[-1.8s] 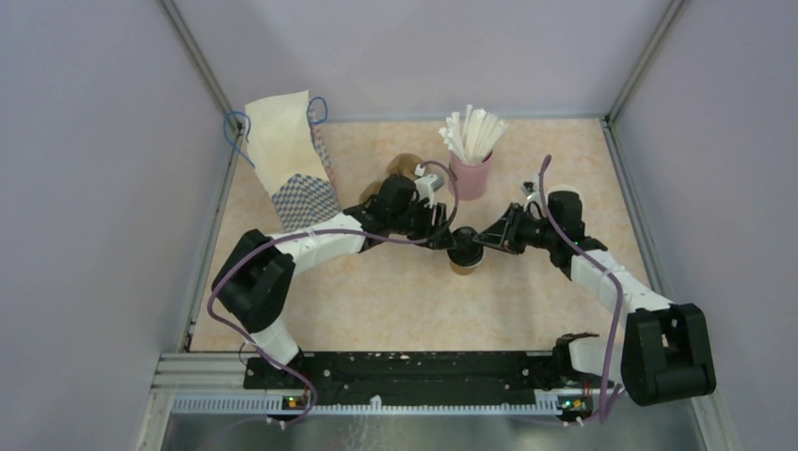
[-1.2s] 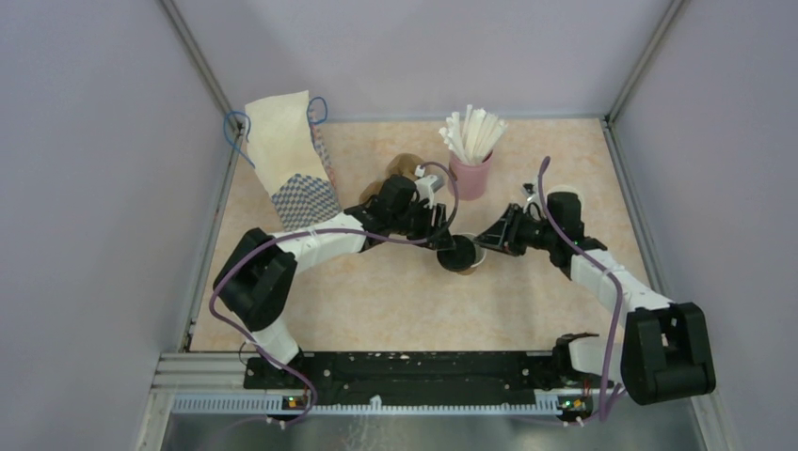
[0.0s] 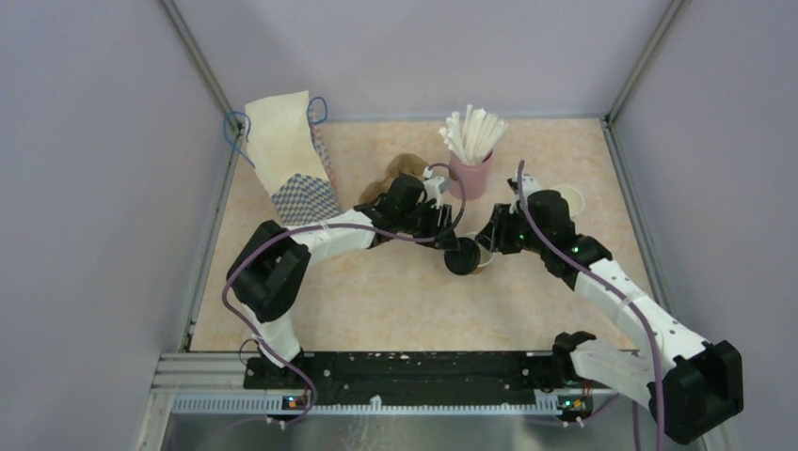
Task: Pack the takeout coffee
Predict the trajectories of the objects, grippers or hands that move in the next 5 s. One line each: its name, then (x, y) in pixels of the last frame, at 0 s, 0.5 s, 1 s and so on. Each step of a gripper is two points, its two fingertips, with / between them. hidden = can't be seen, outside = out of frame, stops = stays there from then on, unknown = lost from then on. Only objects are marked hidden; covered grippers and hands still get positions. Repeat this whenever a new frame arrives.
brown paper cup: (475, 252) (478, 253) (480, 254) (482, 255) (484, 254) (486, 253) (484, 252) (464, 260) (422, 275) (390, 272) (386, 270)
black plastic lid: (461, 255) (465, 255) (468, 255) (471, 254) (474, 248) (503, 222) (519, 228) (493, 249) (469, 260) (475, 247) (471, 245)
robot's left gripper: (449, 244)/(460, 247) (454, 242)/(465, 245) (455, 243)/(466, 247) (455, 244)/(466, 248) (450, 235)/(462, 239) (442, 234)/(455, 239) (438, 238)/(452, 244) (425, 246)/(438, 252) (416, 244)/(429, 249) (408, 242)/(423, 247) (378, 240)/(399, 245)
robot's right gripper: (476, 237)/(486, 237) (473, 242)/(489, 240) (469, 248)/(485, 246) (474, 246)/(480, 245) (474, 240)/(479, 240) (513, 211)/(519, 211) (525, 219)/(530, 220) (494, 245)/(499, 245) (478, 254)/(483, 254) (481, 240)/(485, 239) (470, 236)/(474, 236)

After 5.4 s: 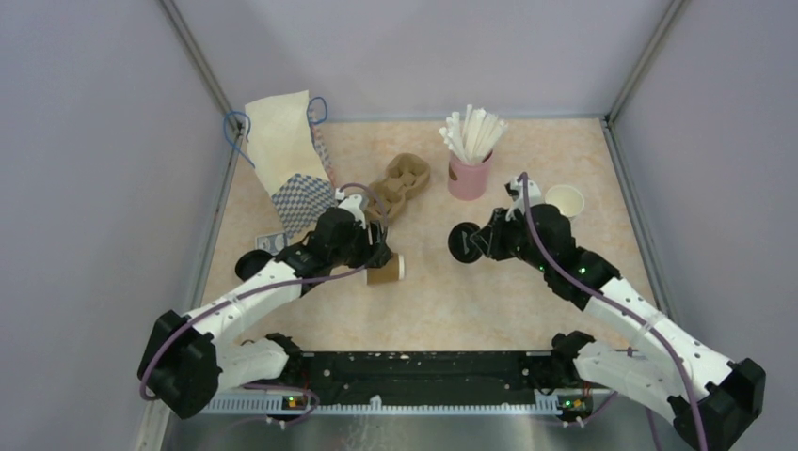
brown paper cup: (383, 268) (384, 273) (390, 274) (407, 267) (422, 261) (408, 265) stops
black plastic lid: (466, 243) (468, 245) (469, 247) (469, 248) (469, 249) (464, 250) (425, 258) (409, 258) stops
robot's left gripper: (373, 255)/(393, 255) (371, 249)/(390, 249) (362, 269)/(382, 267) (392, 254)/(392, 254) (430, 266)/(431, 267) (415, 237)/(437, 246) (374, 238)/(395, 240) (372, 243)/(390, 245) (376, 245)/(391, 247) (378, 249)/(392, 250) (381, 250)/(394, 251)
robot's right gripper: (473, 236)/(477, 235) (475, 239)/(479, 238) (475, 240)/(479, 239) (475, 241)/(480, 240) (477, 243)/(481, 242) (472, 242)/(476, 241) (431, 250)/(434, 250) (417, 248)/(419, 248) stops

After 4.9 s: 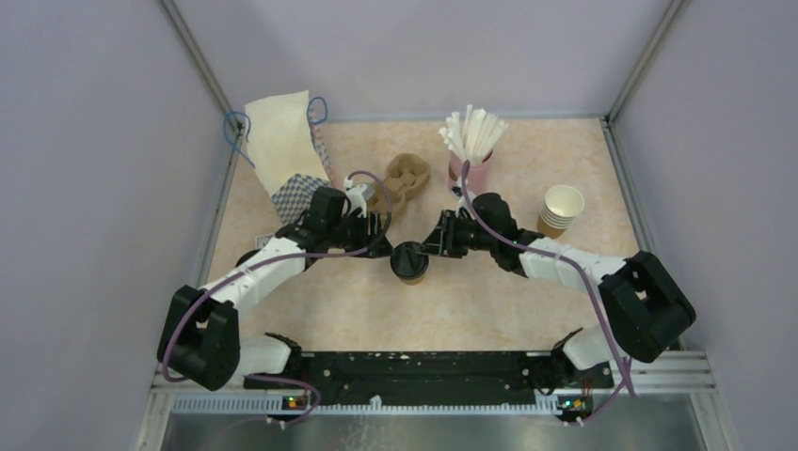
robot's right gripper: (417, 250)/(422, 250) (420, 245)/(428, 246) (426, 245)/(438, 244) (409, 247)/(424, 238) (413, 251)/(425, 243) (410, 254)/(419, 246) (409, 254)/(417, 247) (411, 251)/(413, 249) (421, 237)/(423, 236) stops

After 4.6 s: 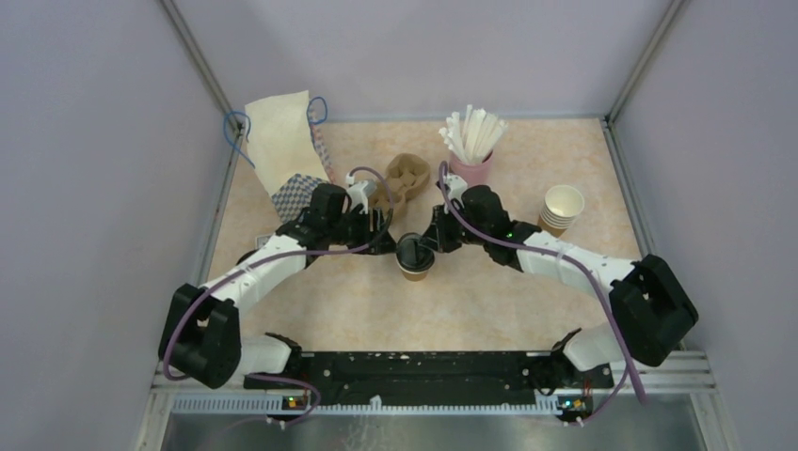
brown paper cup: (414, 262) (413, 263) (411, 264) (414, 265) (417, 265) (418, 265) (419, 268) (420, 268) (421, 268) (425, 269) (429, 271)
black plastic lid: (415, 252) (413, 254) (411, 259) (414, 260) (417, 260) (418, 260) (419, 263) (420, 263) (421, 263) (425, 265) (429, 266)
robot's left gripper: (385, 248)/(399, 248) (386, 249)/(399, 249) (386, 249)/(399, 250) (393, 252)/(404, 253) (395, 252)/(407, 253) (397, 252)/(408, 254) (399, 253)/(410, 254) (402, 254)/(412, 255) (403, 253)/(413, 255) (407, 255)/(418, 257) (411, 257)/(422, 258)
robot's right gripper: (420, 240)/(422, 240) (418, 243)/(421, 241) (418, 246)/(425, 243) (421, 247)/(427, 245) (423, 247)/(436, 243) (413, 248)/(418, 246) (413, 268)/(416, 267) (415, 266)/(418, 264) (416, 258)/(422, 257) (433, 243)/(446, 247) (431, 275)/(442, 285)

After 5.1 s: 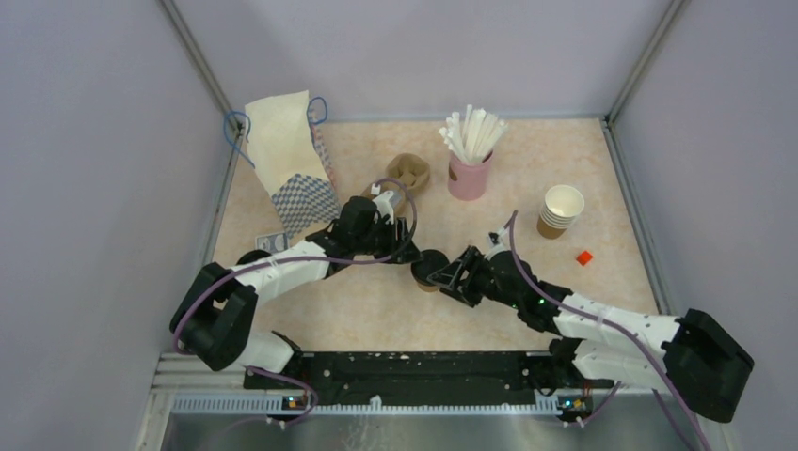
brown paper cup: (430, 272) (430, 272) (430, 270) (430, 266) (431, 261) (434, 263) (433, 262) (432, 260) (446, 252) (462, 237) (464, 230)
black plastic lid: (430, 267) (430, 267) (431, 265) (431, 262) (431, 256) (434, 258) (433, 257) (433, 255) (443, 248) (451, 236) (450, 232)
robot's left gripper: (411, 257)/(422, 258) (411, 257)/(423, 258) (411, 256)/(422, 257) (411, 255)/(422, 256) (414, 258)/(425, 259) (416, 260)/(427, 261) (416, 259)/(428, 260) (416, 258)/(427, 259) (416, 258)/(430, 260) (411, 245)/(428, 249) (393, 229)/(418, 238)
robot's right gripper: (429, 277)/(440, 287) (425, 277)/(434, 286) (429, 277)/(435, 284) (436, 272)/(442, 278) (449, 253)/(457, 260) (447, 256)/(457, 263) (440, 262)/(446, 268) (441, 262)/(445, 266) (443, 243)/(456, 250) (449, 230)/(470, 231) (445, 217)/(464, 212)

